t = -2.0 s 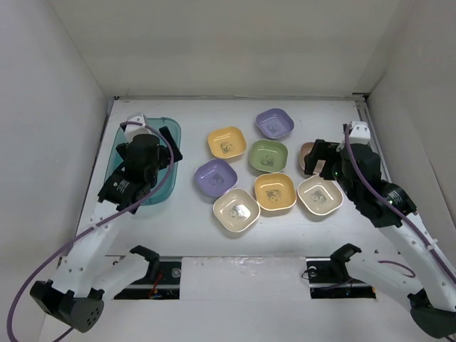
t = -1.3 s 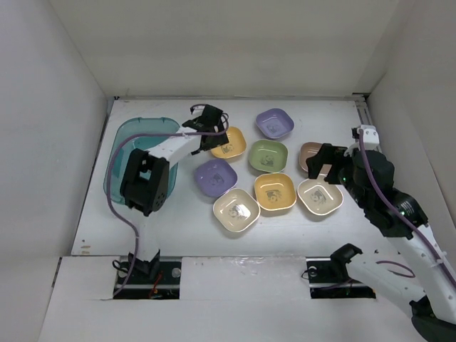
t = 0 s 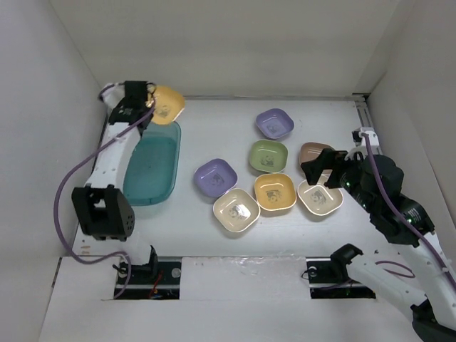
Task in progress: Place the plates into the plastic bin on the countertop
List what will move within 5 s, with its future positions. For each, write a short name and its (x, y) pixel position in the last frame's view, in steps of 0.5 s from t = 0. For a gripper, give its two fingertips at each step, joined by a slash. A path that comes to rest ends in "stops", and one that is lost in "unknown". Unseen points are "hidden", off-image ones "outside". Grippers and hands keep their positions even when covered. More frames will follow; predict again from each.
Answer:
yellow plate: (165, 105) (148, 144) (150, 159) (149, 160) (149, 160) (149, 160) (149, 160) (149, 160) (149, 160) (149, 160) hidden
green plate: (268, 156) (268, 156) (268, 156) (268, 156) (268, 156) (265, 154) (231, 135) (163, 116) (148, 140) (149, 156) (149, 158)
robot's left gripper: (145, 118)/(146, 117) (129, 159)/(129, 158) (132, 161)/(139, 145) (216, 103)/(240, 92) (237, 136)/(259, 135) (237, 151)/(249, 151) (216, 133)/(217, 132) (141, 132)/(141, 131) (135, 159)/(135, 156) (144, 156)/(153, 132) (196, 175)/(216, 159)
robot's right gripper: (302, 162)/(328, 161) (293, 163)/(318, 160) (294, 164)/(319, 160) (292, 163)/(317, 160) (294, 164)/(319, 161) (294, 165)/(319, 163) (294, 165)/(319, 163) (291, 164)/(315, 162) (287, 166)/(311, 162) (285, 164)/(309, 160) (282, 167)/(305, 163)

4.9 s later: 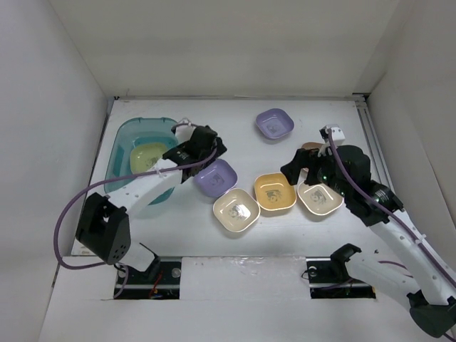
purple plate: (215, 177) (215, 179) (217, 174) (219, 149) (152, 134) (149, 153) (148, 157) stops
cream plate: (237, 210) (237, 210) (237, 210) (237, 210) (237, 210) (237, 210) (237, 210) (237, 210) (226, 194) (200, 161) (165, 144)
robot's left gripper: (200, 162)/(221, 147) (200, 191)/(218, 176) (202, 191)/(206, 187) (213, 156)/(214, 156) (143, 152)/(143, 151) (142, 173)/(145, 153) (184, 151)/(204, 136) (214, 200)/(235, 199) (213, 199)/(215, 198) (176, 153)/(177, 152) (144, 153)/(145, 152)
robot's right gripper: (281, 167)/(305, 163) (282, 168)/(304, 164) (282, 168)/(304, 163) (282, 168)/(304, 163) (281, 167)/(304, 163) (280, 168)/(303, 164) (281, 167)/(304, 163) (283, 168)/(306, 163) (282, 168)/(305, 164) (276, 166)/(299, 162) (269, 166)/(291, 163)

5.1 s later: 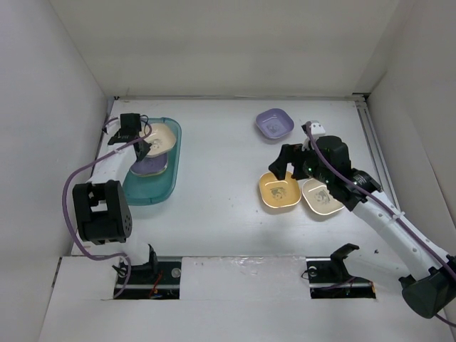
cream plate: (156, 140) (149, 152) (148, 157) (148, 157) (148, 157) (148, 157) (148, 157) (148, 157) (148, 157) hidden hidden
yellow plate: (279, 190) (279, 190) (279, 190) (279, 190) (271, 187) (206, 136) (148, 139) (150, 151) (147, 154) stops
purple plate: (274, 123) (274, 123) (274, 123) (274, 123) (274, 123) (274, 123) (274, 123) (274, 123) (274, 123) (273, 124) (265, 130)
robot's left gripper: (142, 154)/(143, 153) (124, 162)/(137, 144) (193, 150)/(216, 138) (245, 196)/(269, 193) (252, 187)/(253, 186) (169, 131)/(170, 130) (133, 153)/(133, 152) (134, 166)/(135, 165) (131, 169)/(134, 161) (127, 156)/(139, 131) (125, 161)/(142, 140)
robot's right gripper: (269, 167)/(291, 163) (268, 166)/(290, 162) (280, 160)/(304, 158) (298, 155)/(324, 155) (296, 159)/(322, 158) (274, 148)/(298, 146) (257, 131)/(276, 123) (260, 131)/(279, 122) (259, 126)/(277, 117) (260, 127)/(278, 119) (256, 132)/(274, 125)

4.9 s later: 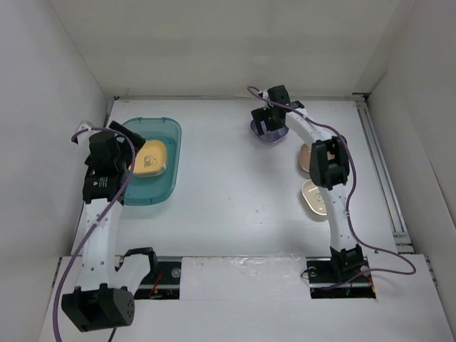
purple plate: (269, 127) (246, 142) (241, 145) (240, 145) (240, 144) (233, 139) (161, 125) (138, 157) (134, 150) (144, 151) (146, 155)
robot's left gripper: (121, 157)/(138, 135) (138, 161)/(157, 143) (150, 157)/(169, 142) (169, 140)/(190, 128) (195, 150)/(219, 143) (217, 146)/(219, 146) (143, 133)/(144, 132) (128, 172)/(129, 170) (130, 164)/(130, 163) (139, 164)/(139, 160) (135, 157)/(136, 133)
robot's right gripper: (259, 134)/(277, 127) (235, 141)/(253, 133) (255, 133)/(274, 128) (249, 147)/(259, 145) (258, 147)/(258, 147) (247, 140)/(247, 140) (254, 138)/(277, 136) (283, 154)/(306, 155) (282, 155)/(304, 157) (281, 154)/(303, 156) (304, 148)/(327, 155)

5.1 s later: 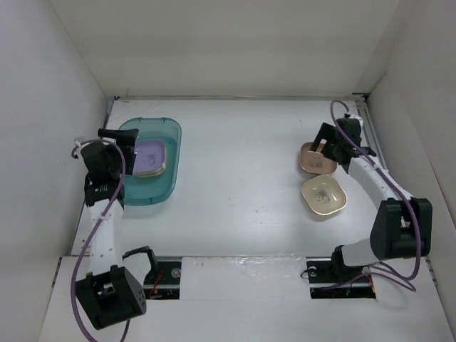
brown plate: (318, 158) (317, 152) (299, 139) (243, 134) (205, 137) (175, 141) (143, 152) (146, 154) stops
cream plate: (324, 195) (324, 195) (324, 195) (324, 195) (324, 195) (324, 195) (324, 195) (324, 195) (324, 195) (324, 195) (316, 190)
robot's left gripper: (133, 153)/(136, 130) (138, 156)/(150, 137) (167, 149)/(184, 135) (195, 140)/(215, 130) (201, 136)/(204, 134) (147, 146)/(149, 142) (128, 161)/(128, 157) (128, 165)/(131, 144) (138, 162)/(148, 140) (164, 158)/(182, 144) (190, 134)/(211, 124)
robot's right gripper: (314, 146)/(336, 156) (332, 162)/(349, 173) (321, 142)/(321, 142) (253, 139)/(253, 139) (229, 135)/(230, 135) (248, 135)/(271, 135) (258, 155)/(281, 154) (265, 154)/(289, 152) (303, 171)/(326, 181) (331, 187)/(347, 207) (327, 198)/(337, 211)

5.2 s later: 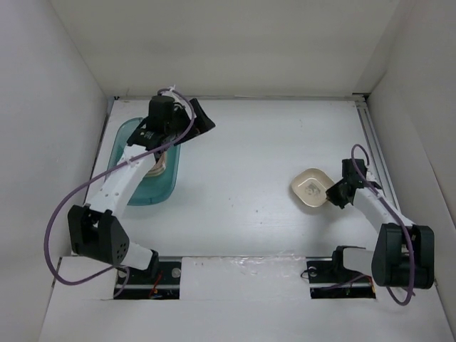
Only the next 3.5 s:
cream plate: (313, 187) (295, 160) (263, 143) (169, 132) (140, 140) (145, 152) stops
robot's left gripper: (194, 134)/(215, 124) (255, 154)/(280, 156) (258, 148)/(260, 148) (131, 136)/(131, 135) (140, 158)/(140, 157) (145, 169)/(143, 145) (128, 144)/(141, 121) (108, 176)/(132, 162)
robot's right gripper: (330, 199)/(330, 199) (313, 156)/(313, 156) (288, 151)/(311, 156) (274, 156)/(295, 159) (262, 159)/(283, 160) (263, 157)/(284, 158) (277, 145)/(303, 143) (325, 155)/(355, 154)

